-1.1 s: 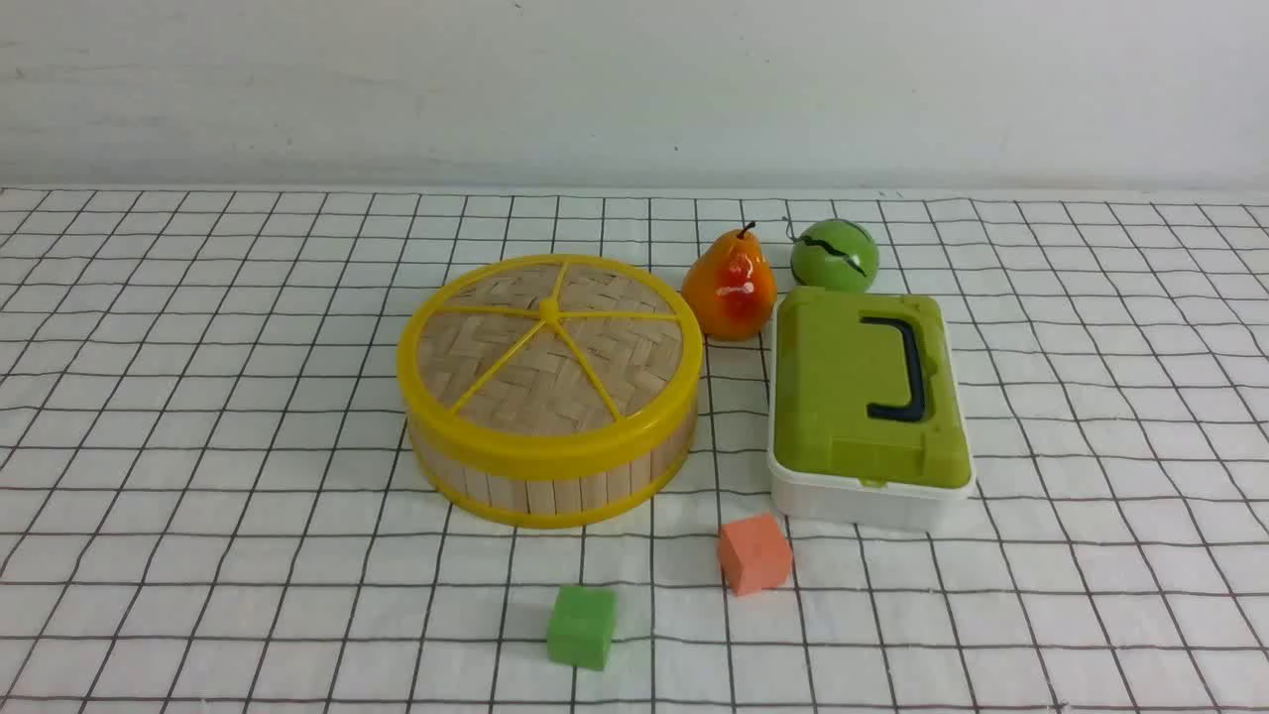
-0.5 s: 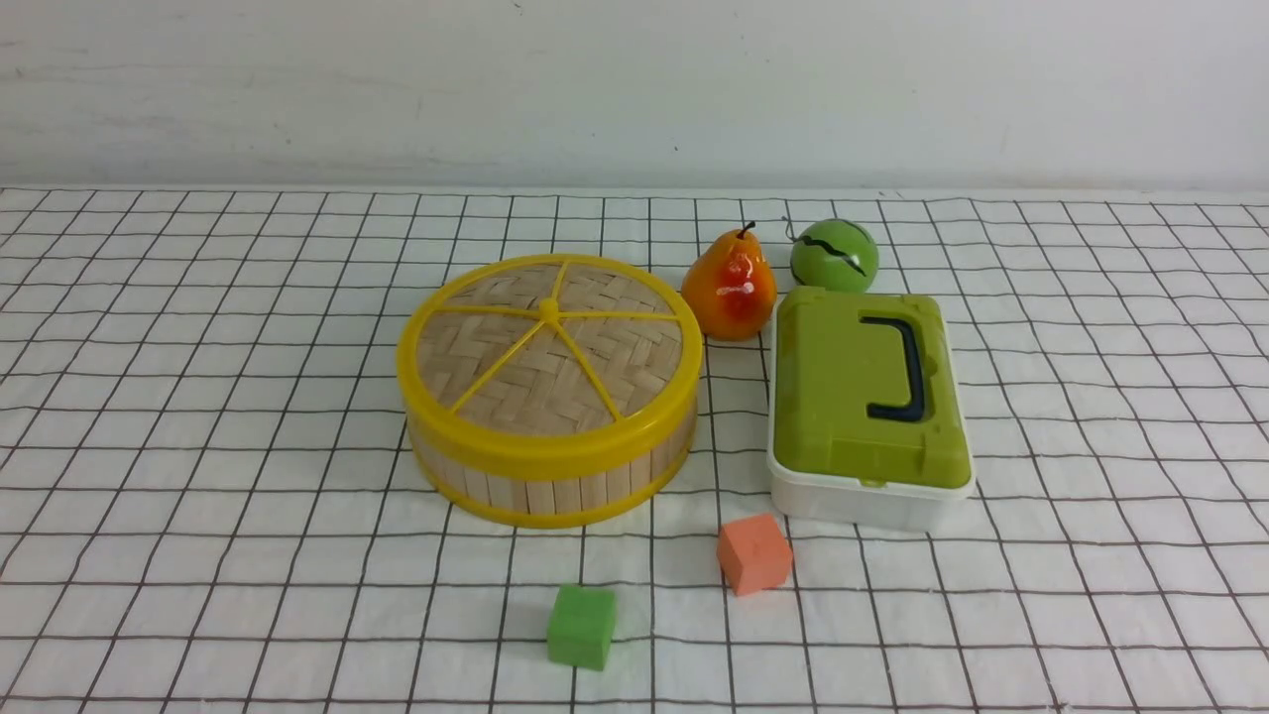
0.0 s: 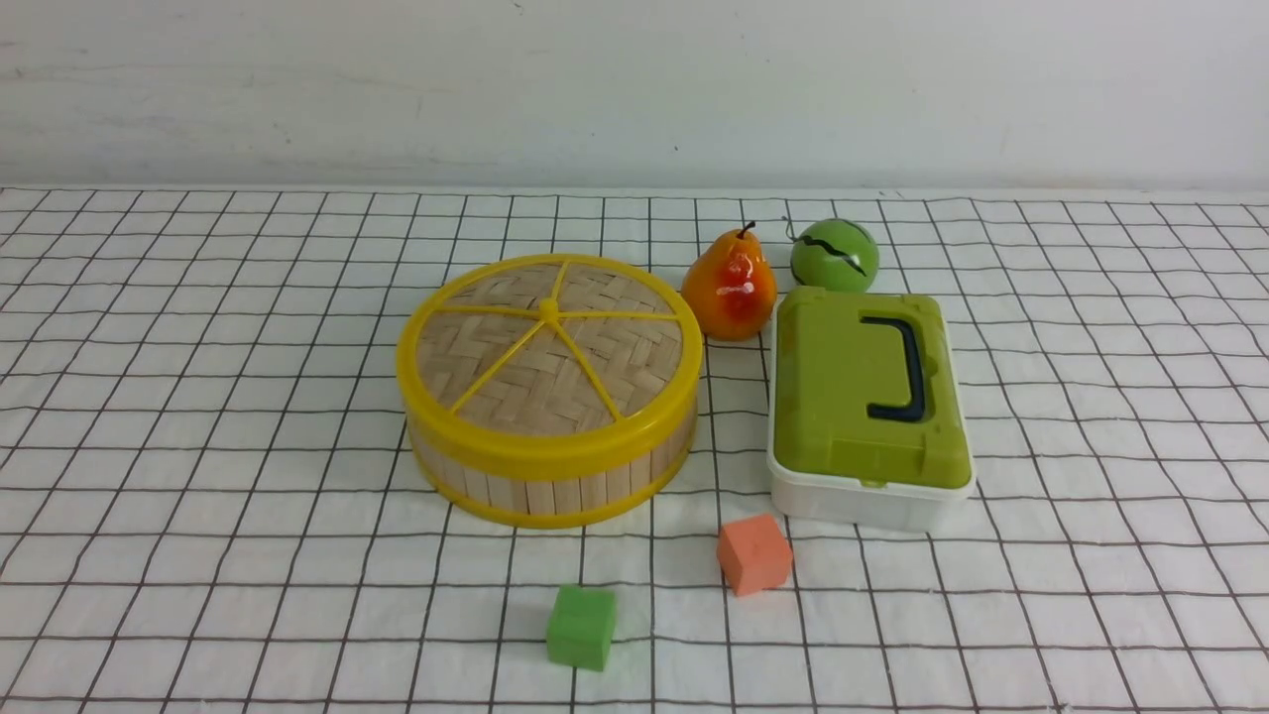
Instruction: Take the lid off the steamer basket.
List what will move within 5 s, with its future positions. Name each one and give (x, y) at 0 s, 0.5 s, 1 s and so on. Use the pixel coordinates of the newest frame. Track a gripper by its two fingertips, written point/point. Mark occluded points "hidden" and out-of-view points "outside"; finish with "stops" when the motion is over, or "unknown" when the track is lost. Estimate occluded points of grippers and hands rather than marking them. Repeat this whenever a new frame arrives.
yellow-rimmed woven bamboo steamer lid: (549, 357) (549, 357) (549, 357) (549, 357) (549, 357) (549, 357) (549, 357) (521, 331) (336, 174) (301, 273) (266, 372)
robot's left gripper: outside outside outside outside (238, 404)/(238, 404) (463, 244)/(463, 244) (533, 274)/(575, 284) (549, 300)/(564, 304) (252, 110)/(272, 112) (217, 359)/(236, 357) (205, 119)/(223, 117)

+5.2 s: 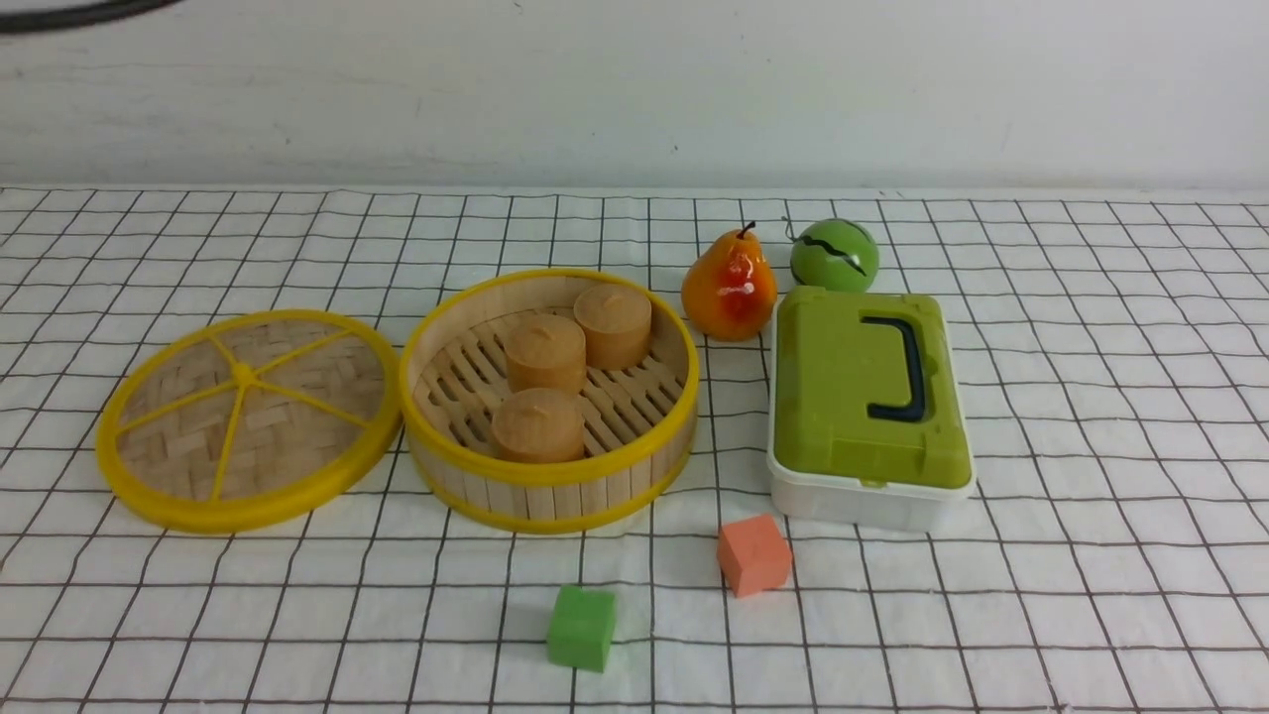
robot's left gripper: outside (29, 351)/(29, 351) outside outside outside stops

